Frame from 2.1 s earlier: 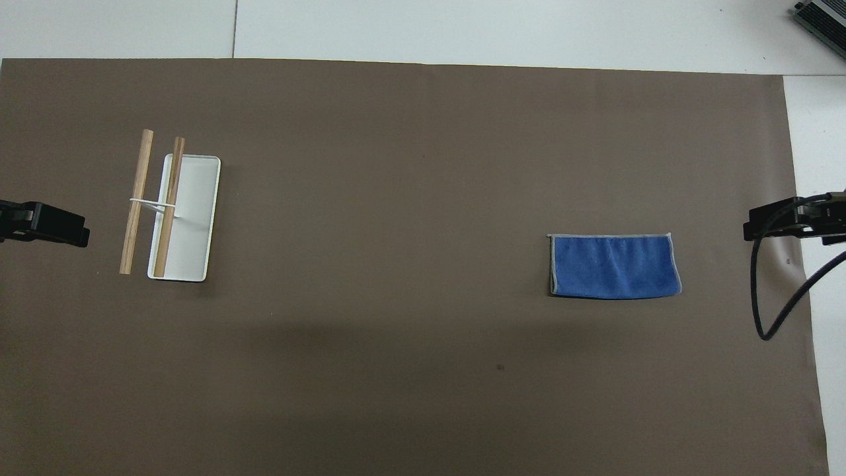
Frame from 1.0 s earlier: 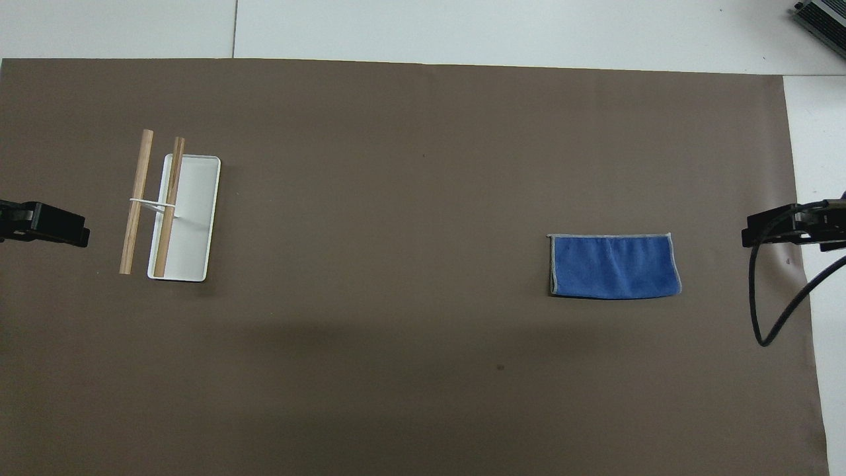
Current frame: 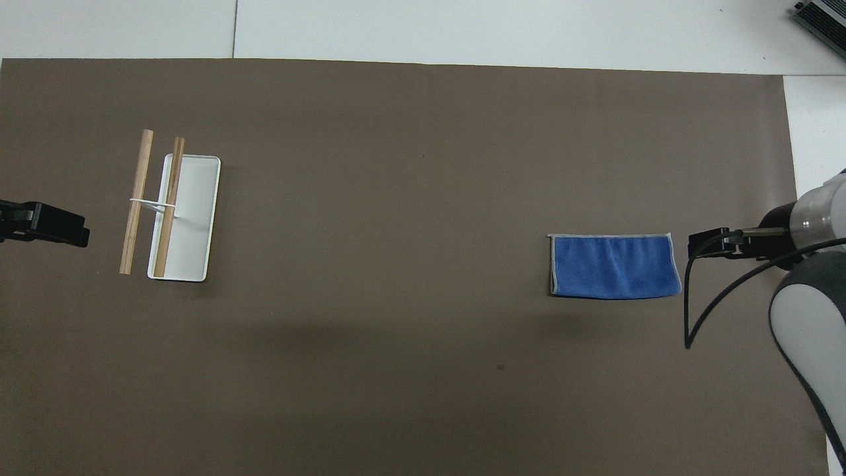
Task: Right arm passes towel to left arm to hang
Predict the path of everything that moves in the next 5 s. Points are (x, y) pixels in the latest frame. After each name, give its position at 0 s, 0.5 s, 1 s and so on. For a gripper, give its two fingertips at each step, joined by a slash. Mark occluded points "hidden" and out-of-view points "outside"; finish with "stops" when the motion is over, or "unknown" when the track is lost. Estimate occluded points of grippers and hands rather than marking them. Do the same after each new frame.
blue towel: (615, 266) (615, 266) (615, 266) (615, 266) (615, 266) (615, 266) (615, 266) (611, 262) (608, 255) (595, 235) (558, 203)
robot's right gripper: (757, 253)/(694, 251) (679, 257)/(626, 258) (642, 258)/(596, 261) (632, 261)/(587, 265) (634, 258)/(590, 261) (632, 255)/(588, 258) (631, 256)/(587, 258) (619, 255)/(596, 256) (609, 254)/(606, 254) (604, 226)/(602, 226) (573, 189)/(571, 189)

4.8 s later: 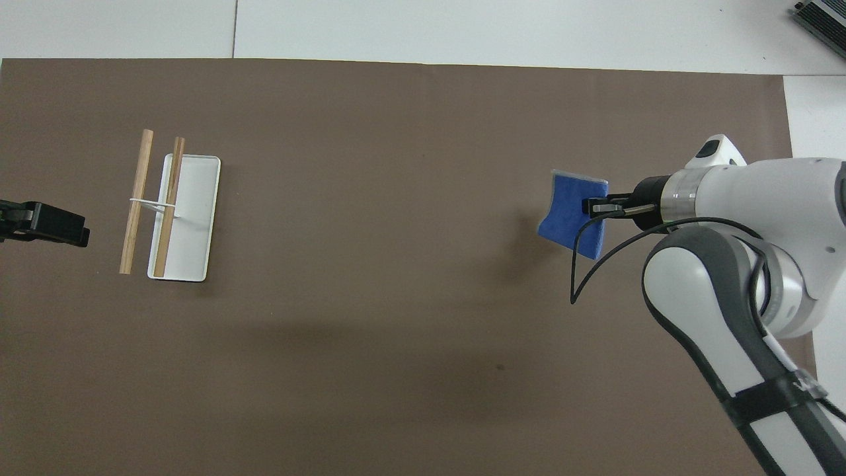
blue towel: (575, 213) (535, 189) (501, 171) (471, 159) (456, 155) (440, 157) (425, 162) (420, 165) (420, 165) (417, 164) (395, 174)
robot's left gripper: (82, 235)/(4, 230) (85, 244)/(7, 239) (132, 222)/(60, 225) (247, 189)/(193, 226) (330, 180)/(292, 235) (393, 173)/(363, 233) (403, 148)/(384, 211) (408, 135)/(391, 196) (403, 150)/(398, 170) (397, 156)/(397, 159) (384, 149)/(383, 151)
robot's right gripper: (587, 205)/(585, 205) (552, 179)/(550, 178) (514, 167)/(512, 166) (495, 145)/(495, 143) (475, 148)/(476, 146) (462, 147)/(463, 144) (436, 156)/(437, 154) (434, 158)/(434, 156) (434, 158)/(434, 156) (434, 158)/(434, 156) (435, 170)/(444, 144)

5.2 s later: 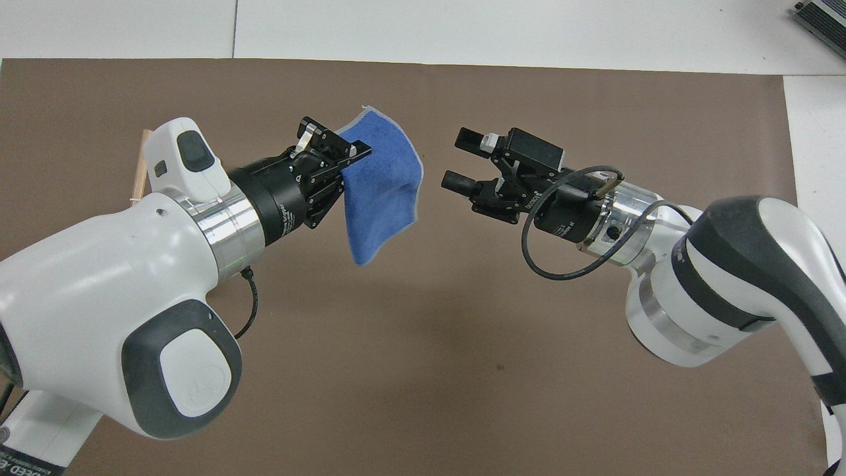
blue towel: (379, 181) (321, 186) (246, 182) (181, 186) (141, 193) (138, 204) (139, 205) (137, 206) (155, 206) stops
robot's left gripper: (364, 146)/(364, 148) (307, 145)/(307, 147) (225, 145)/(225, 147) (157, 150)/(157, 152) (95, 157)/(96, 159) (74, 169)/(75, 171) (69, 180)/(70, 182) (45, 171)/(68, 202) (22, 163)/(60, 213) (77, 140)/(100, 196) (185, 146)/(168, 197)
robot's right gripper: (443, 175)/(456, 137) (463, 186)/(455, 152) (515, 189)/(484, 160) (607, 195)/(562, 176) (689, 193)/(629, 186) (743, 201)/(677, 193) (796, 222)/(723, 214) (823, 234)/(750, 221) (826, 235)/(753, 222) (832, 236)/(760, 224) (821, 243)/(750, 232)

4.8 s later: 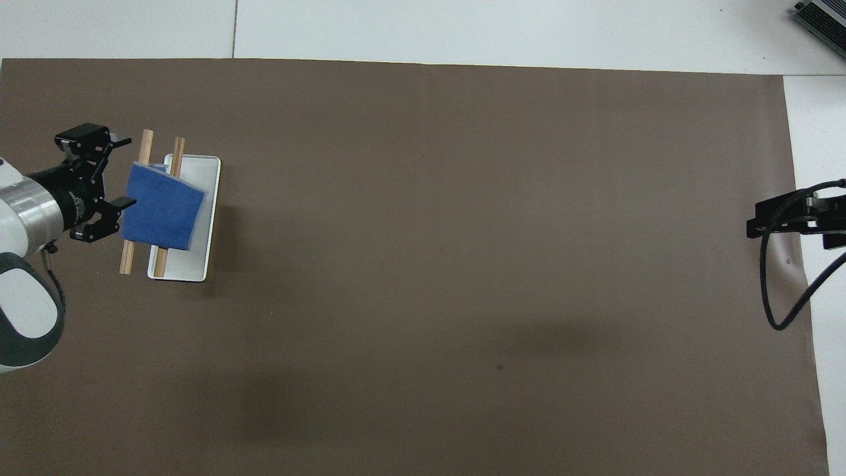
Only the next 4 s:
robot's left gripper: (145, 139)/(143, 194) (210, 163)/(169, 194) (183, 192)/(124, 192) (130, 196)/(57, 189) (104, 208)/(26, 199) (101, 237)/(24, 229) (100, 238)/(23, 230) (102, 240)/(25, 231) (91, 242)/(11, 233)

